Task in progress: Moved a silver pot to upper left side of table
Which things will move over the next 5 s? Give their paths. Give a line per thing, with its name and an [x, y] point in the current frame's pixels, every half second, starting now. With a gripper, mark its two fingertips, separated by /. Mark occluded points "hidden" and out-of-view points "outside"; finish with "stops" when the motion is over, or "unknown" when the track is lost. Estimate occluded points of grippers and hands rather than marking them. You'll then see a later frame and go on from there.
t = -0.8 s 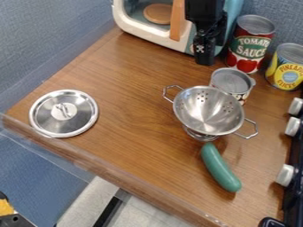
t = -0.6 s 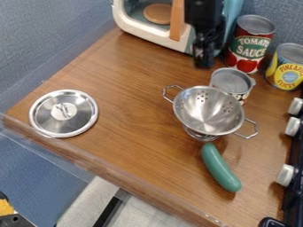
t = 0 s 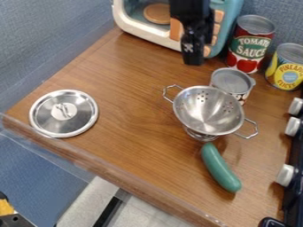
silver colander pot: [209, 112] [209, 112] [209, 112] [209, 112] [209, 112] [199, 101] [179, 78] [141, 37] [124, 34] [114, 40] [114, 42]
black robot gripper: [194, 64]/[207, 44] [178, 96]/[197, 73] [172, 119]/[192, 97] [180, 132]/[197, 113] [189, 144]/[203, 130] [185, 124]/[194, 112] [169, 95]/[175, 85] [137, 53]/[142, 45] [124, 50]/[128, 41] [118, 57]/[121, 46] [118, 63]/[123, 43]

